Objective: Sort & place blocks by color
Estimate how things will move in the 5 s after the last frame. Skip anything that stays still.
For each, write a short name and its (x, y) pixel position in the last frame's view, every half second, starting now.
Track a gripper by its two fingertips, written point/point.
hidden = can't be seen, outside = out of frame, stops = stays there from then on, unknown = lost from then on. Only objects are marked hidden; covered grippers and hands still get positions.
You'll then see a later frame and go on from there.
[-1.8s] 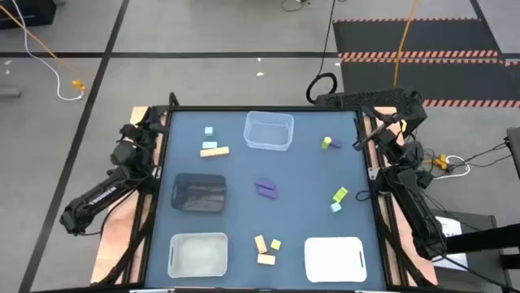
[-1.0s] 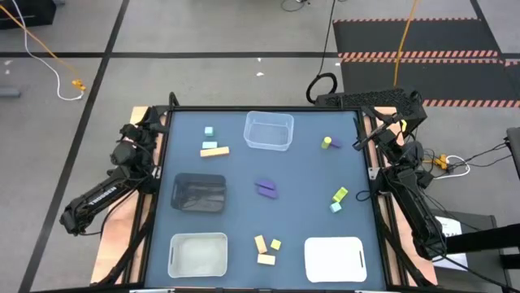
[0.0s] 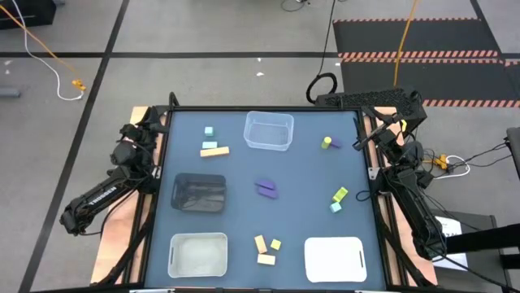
robot's left gripper: (152, 107)/(155, 106) (152, 107)/(155, 106) (152, 107)/(155, 106) (141, 106)/(147, 106) (139, 105)/(146, 105) (161, 107)/(164, 108) (172, 112)/(173, 113) (179, 114)/(180, 116) (199, 115)/(203, 117) (211, 122)/(215, 125) (205, 131)/(214, 133)

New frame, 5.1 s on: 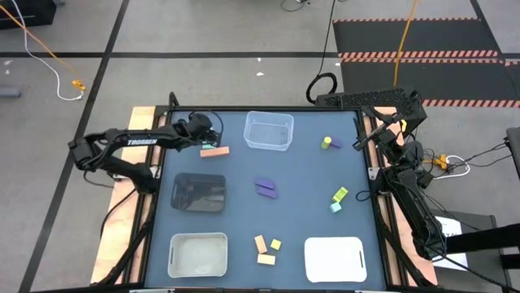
teal cube: hidden hidden hidden hidden (237, 135) (231, 162) (211, 187) (208, 200) stops
robot's left gripper: (203, 130)/(214, 133) (206, 128)/(216, 130) (210, 127)/(216, 129) (234, 111)/(237, 117) (238, 127)/(240, 135) (233, 164)/(235, 168) (208, 186)/(212, 190) (208, 184)/(216, 191) (218, 148)/(226, 158) (221, 144)/(226, 155) (221, 144)/(225, 155)

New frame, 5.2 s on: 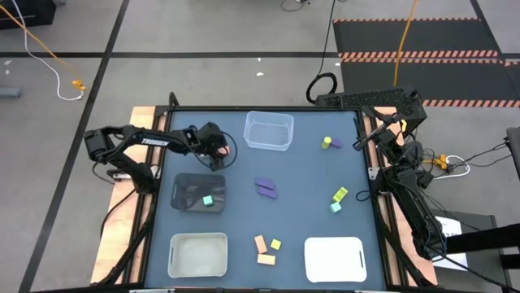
long orange block: (214, 151) (218, 150) (233, 129) (238, 143) (250, 149) (261, 135) (269, 121) (265, 128) (266, 133) stops
robot's left gripper: (221, 146)/(225, 156) (226, 144)/(229, 149) (238, 123)/(240, 129) (241, 137)/(242, 144) (253, 144)/(253, 152) (269, 131)/(271, 138) (272, 113)/(276, 117) (266, 111)/(275, 116) (242, 132)/(247, 142) (217, 139)/(221, 147) (209, 137)/(211, 146)
robot's right gripper: (355, 117)/(368, 107) (355, 117)/(368, 107) (355, 117)/(368, 107) (355, 117)/(368, 107) (360, 115)/(364, 109) (357, 119)/(357, 114) (349, 129)/(348, 123) (345, 131)/(345, 125) stops

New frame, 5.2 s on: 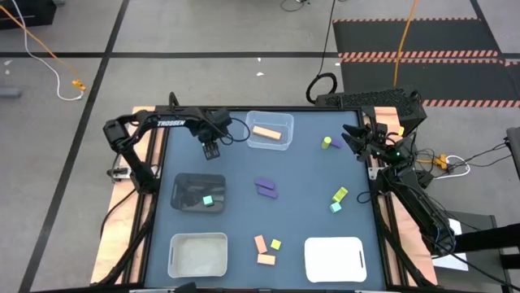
teal rectangular block: hidden hidden hidden hidden hidden hidden (232, 175) (209, 179) hidden hidden hidden
robot's left gripper: (208, 139)/(211, 148) (208, 147)/(211, 156) (209, 148)/(211, 153) (228, 146)/(230, 151) (272, 132)/(273, 140) (272, 148)/(273, 155) (225, 177)/(229, 182) (203, 177)/(211, 183) stops
robot's right gripper: (342, 133)/(343, 126) (341, 134)/(342, 128) (341, 134)/(342, 128) (341, 133)/(341, 129) (345, 131)/(345, 124) (341, 141)/(341, 131) (335, 153)/(333, 141) (323, 150)/(326, 140) (325, 144)/(333, 134) (323, 141)/(332, 133) (322, 137)/(330, 132)

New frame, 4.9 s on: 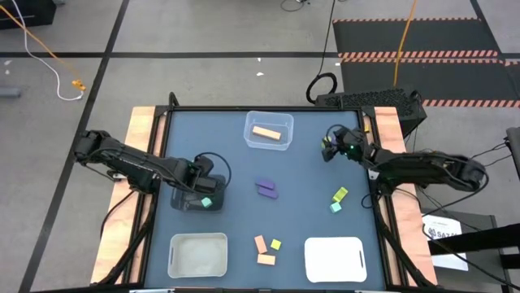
yellow-green cylinder: (326, 142) (324, 141) (313, 135) (306, 160) (304, 202) (320, 233) (333, 259) (339, 265) (350, 263) stops
robot's left gripper: (202, 177)/(212, 183) (203, 177)/(212, 183) (219, 175)/(227, 182) (250, 171)/(255, 182) (250, 171)/(255, 182) (252, 167)/(257, 177) (262, 186)/(263, 197) (272, 188)/(272, 199) (270, 188)/(269, 199) (267, 193)/(267, 201) (273, 191)/(274, 196)
robot's right gripper: (322, 138)/(331, 131) (320, 137)/(323, 135) (321, 127)/(321, 123) (302, 159)/(301, 155) (300, 203)/(299, 199) (320, 249)/(319, 245) (333, 267)/(330, 258) (338, 271)/(331, 258) (334, 267)/(328, 255) (332, 265)/(325, 252) (332, 265)/(324, 252)

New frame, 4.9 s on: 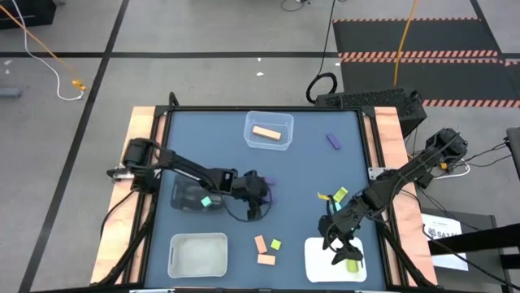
purple rectangular block: (264, 196) (278, 170) (276, 169) (269, 206) (244, 229) (210, 252) hidden hidden hidden (193, 250) (193, 250)
robot's left gripper: (268, 196)/(269, 201) (279, 168)/(280, 175) (278, 167)/(278, 174) (270, 205)/(270, 211) (245, 231)/(247, 234) (199, 259)/(204, 261) (187, 261)/(195, 263) (224, 245)/(227, 249) (256, 211)/(257, 221) (267, 188)/(268, 199) (269, 182)/(271, 199)
robot's right gripper: (332, 265)/(324, 252) (328, 260)/(317, 246) (314, 246)/(305, 231) (313, 245)/(304, 229) (313, 245)/(304, 229) (313, 245)/(304, 229) (313, 245)/(304, 229) (313, 245)/(304, 229) (310, 247)/(300, 232) (307, 249)/(297, 233) (303, 244)/(295, 228)

